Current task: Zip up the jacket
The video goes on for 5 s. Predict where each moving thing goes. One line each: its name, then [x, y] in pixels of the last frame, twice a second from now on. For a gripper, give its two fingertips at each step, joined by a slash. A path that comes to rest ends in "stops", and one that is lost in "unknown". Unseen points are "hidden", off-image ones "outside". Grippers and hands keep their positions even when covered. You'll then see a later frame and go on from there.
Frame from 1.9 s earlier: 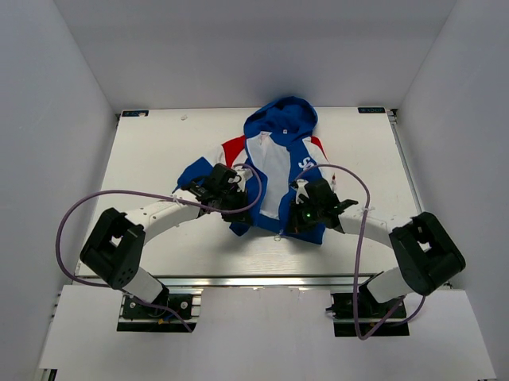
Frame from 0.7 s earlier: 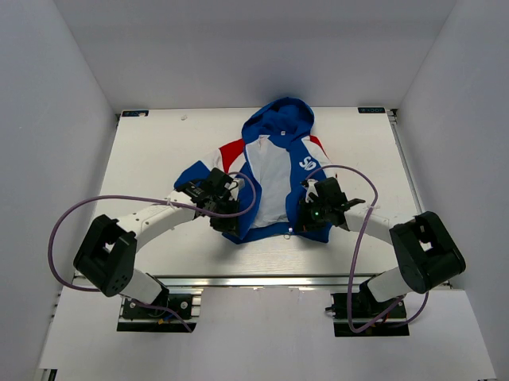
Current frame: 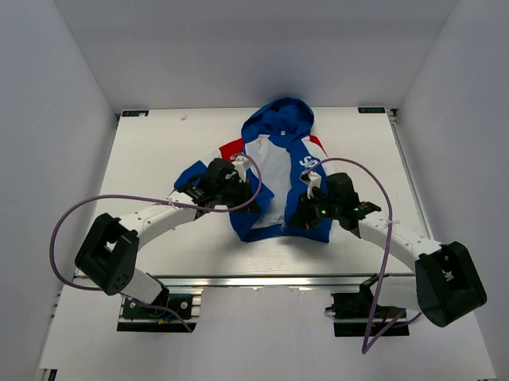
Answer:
robot's left gripper: [260, 210]/[260, 210] [267, 200]/[267, 200] stops
robot's right gripper: [287, 223]/[287, 223] [281, 213]/[281, 213] [281, 210]/[281, 210] [279, 204]/[279, 204] [279, 205]/[279, 205] [278, 205]/[278, 205] [278, 205]/[278, 205] [277, 200]/[277, 200] [278, 200]/[278, 200] [279, 206]/[279, 206] [278, 208]/[278, 208]

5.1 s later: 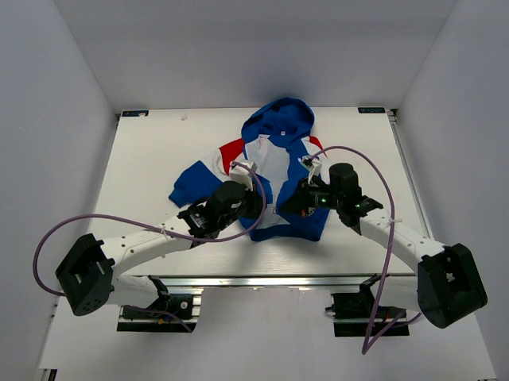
robot's left gripper: [266, 200]/[266, 200] [266, 201]/[266, 201] [266, 201]/[266, 201] [266, 202]/[266, 202] [266, 202]/[266, 202] [269, 208]/[269, 208] [267, 215]/[267, 215] [269, 219]/[269, 219] [265, 225]/[267, 225] [256, 221]/[264, 223] [236, 218]/[256, 216]
robot's right gripper: [278, 208]/[278, 208] [278, 206]/[278, 206] [278, 207]/[278, 207] [277, 204]/[277, 204] [278, 202]/[278, 202] [278, 202]/[278, 202] [276, 209]/[276, 209] [276, 209]/[276, 209] [270, 221]/[270, 221] [271, 218]/[271, 218] [271, 217]/[271, 217]

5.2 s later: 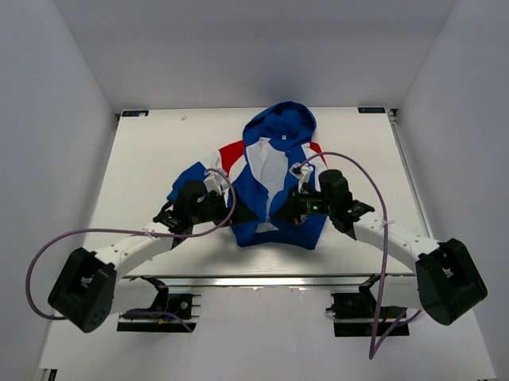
robot's left gripper: [243, 219]/[258, 216] [259, 223]/[267, 221] [264, 220]/[268, 219] [266, 219]/[266, 219] [263, 218]/[263, 218] [262, 218]/[262, 218] [266, 211]/[266, 211] [267, 196]/[267, 196] [268, 200]/[268, 200] stops
robot's right gripper: [271, 216]/[271, 216] [271, 216]/[271, 216] [271, 216]/[271, 216] [271, 216]/[271, 216] [270, 213]/[270, 213] [268, 212]/[268, 212] [272, 216]/[278, 212] [274, 219]/[291, 202] [270, 213]/[289, 194] [270, 209]/[282, 197] [272, 205]/[276, 201]

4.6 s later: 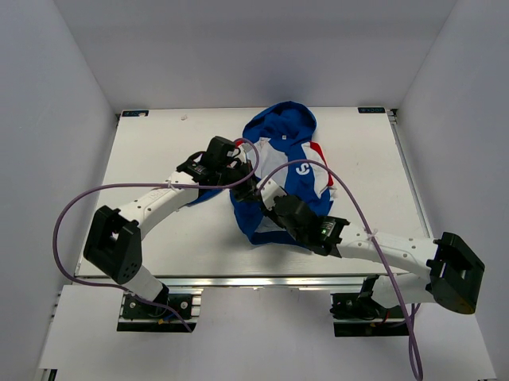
robot's left gripper: [270, 200]/[270, 200] [268, 202]/[268, 202] [264, 211]/[264, 211] [265, 215]/[265, 215] [262, 220]/[262, 220] [259, 226]/[259, 226] stops
robot's right gripper: [272, 206]/[279, 199] [272, 207]/[275, 204] [271, 213]/[271, 213] [274, 211]/[274, 211] [272, 215]/[272, 215] [266, 224]/[266, 224] [266, 221]/[266, 221] [262, 223]/[262, 223] [260, 221]/[263, 219] [261, 224]/[265, 219] [264, 231]/[272, 223]

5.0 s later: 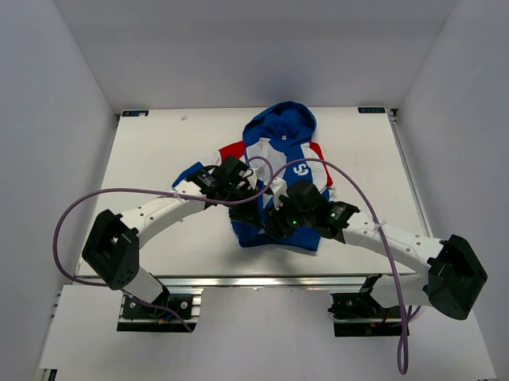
robot's left gripper: [261, 227]/[261, 227] [262, 227]/[262, 227] [262, 227]/[262, 227] [262, 227]/[262, 227] [262, 227]/[262, 227] [262, 226]/[262, 226] [263, 221]/[263, 221] [261, 214]/[261, 214] [246, 206]/[266, 209] [244, 192]/[263, 211] [251, 186]/[265, 210]
robot's right gripper: [265, 231]/[272, 223] [263, 233]/[270, 224] [264, 227]/[266, 224] [266, 224]/[267, 223] [263, 227]/[265, 224] [265, 223]/[265, 223] [271, 211]/[271, 211] [269, 204]/[269, 204] [273, 206]/[273, 206] [274, 200]/[274, 200] [273, 192]/[273, 192]

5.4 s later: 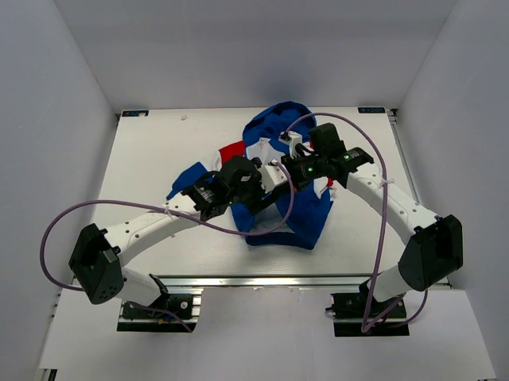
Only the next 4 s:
robot's left gripper: [257, 179]/[269, 200] [266, 191]/[266, 191] [264, 190]/[264, 190] [262, 199]/[262, 199] [262, 226]/[262, 226] [263, 227]/[263, 227] [237, 238]/[258, 248] [173, 168]/[195, 157] [153, 151]/[176, 136]
robot's right gripper: [272, 193]/[272, 193] [272, 189]/[272, 189] [280, 179]/[280, 179] [285, 153]/[285, 153] [297, 131]/[297, 131] [286, 131]/[288, 130] [308, 104]/[332, 100] [367, 156]/[386, 169] [376, 151]/[397, 164]

